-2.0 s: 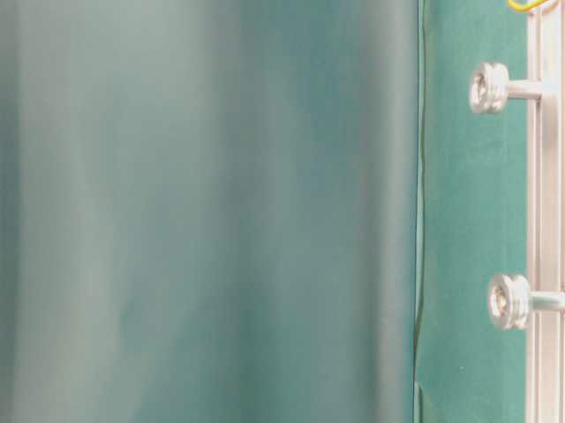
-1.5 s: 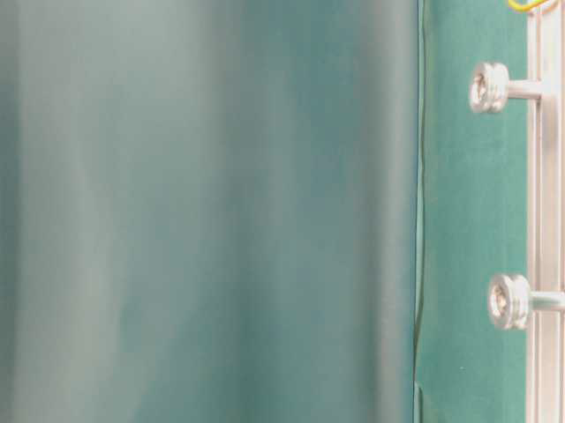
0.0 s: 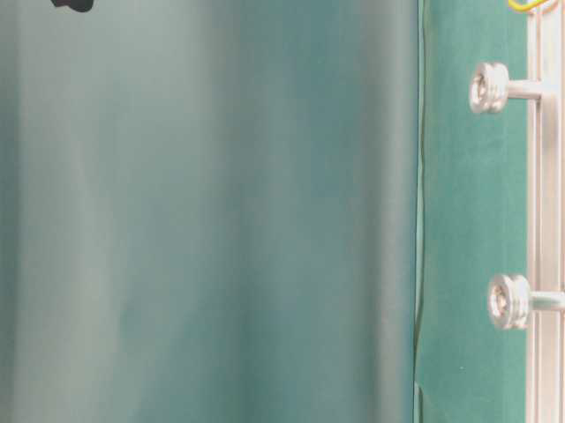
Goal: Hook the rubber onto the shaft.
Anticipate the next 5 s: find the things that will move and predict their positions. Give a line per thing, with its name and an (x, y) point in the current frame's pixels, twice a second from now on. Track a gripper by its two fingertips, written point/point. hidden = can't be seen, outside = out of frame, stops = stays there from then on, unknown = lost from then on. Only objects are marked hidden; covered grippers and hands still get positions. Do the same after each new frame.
orange rubber ring: (527, 4) (527, 4) (527, 4) (527, 4) (527, 4) (527, 4) (529, 4) (537, 5) (533, 7) (511, 11) (423, 13)

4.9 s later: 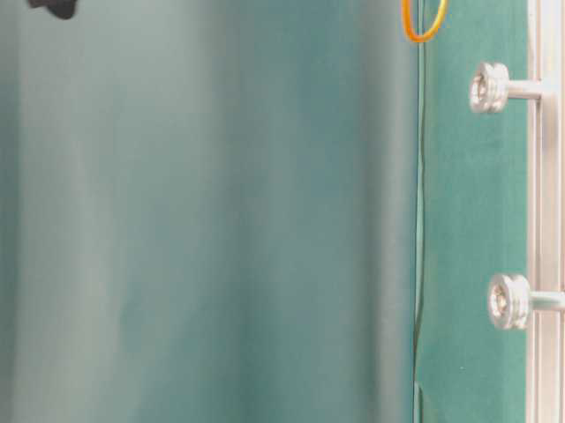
orange rubber ring: (424, 13) (418, 14) (411, 25) (413, 38) (416, 52) (421, 64) (438, 70) (454, 75) (463, 78) (467, 80) (472, 70)
black robot gripper: outside outside outside outside outside (413, 8)/(409, 18) (431, 10)/(427, 21) (449, 13)/(445, 24) (458, 12)/(455, 24) (464, 8)/(460, 21) outside

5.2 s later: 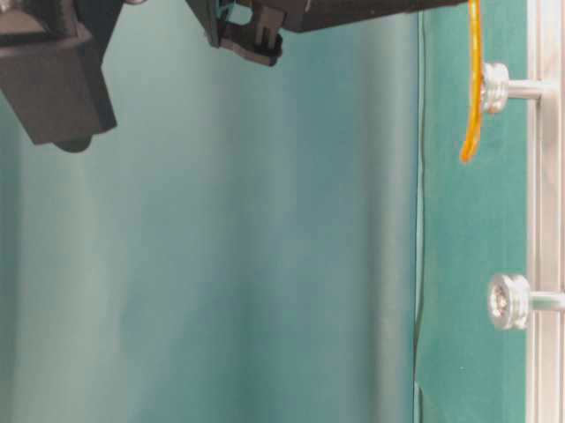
orange rubber ring: (474, 62) (487, 48) (488, 56) (487, 76) (483, 123) (479, 122) (471, 137) (471, 162) (475, 185) (482, 192) (484, 197)
black robot gripper: outside outside outside (514, 61)/(510, 55) (498, 168)/(500, 160) (484, 183)/(488, 172) (463, 219)/(467, 209) (465, 271)/(469, 261) (475, 318)/(479, 307) (489, 332)/(493, 322) (495, 342)/(498, 332)

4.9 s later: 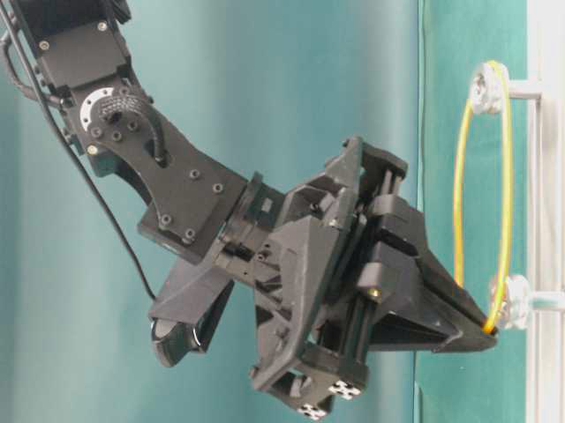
orange rubber ring: (483, 197) (489, 198) (493, 201) (496, 205) (500, 206) (507, 204) (517, 199) (516, 196) (513, 196) (512, 196) (504, 196)
black robot gripper: (493, 342)/(496, 331) (501, 343)/(504, 334) (508, 349)/(510, 340) (514, 357)/(516, 347) (523, 361)/(526, 350) (539, 360)/(541, 349) (563, 336)/(563, 325) (563, 292)/(563, 281) (561, 254)/(563, 243) (559, 249)/(562, 238) (563, 274)/(555, 212)

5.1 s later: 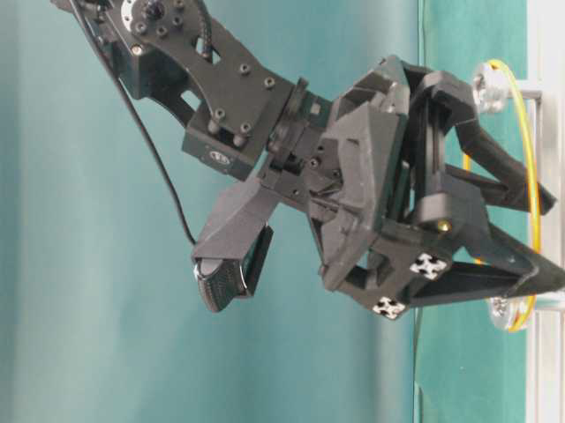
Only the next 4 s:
black robot gripper: (563, 281)/(553, 204) (505, 269)/(496, 199) (375, 235)/(383, 175) (310, 216)/(327, 162) (315, 197)/(320, 157) (324, 162)/(320, 138) (328, 123)/(323, 112) (308, 69)/(300, 76) (284, 29)/(274, 49)

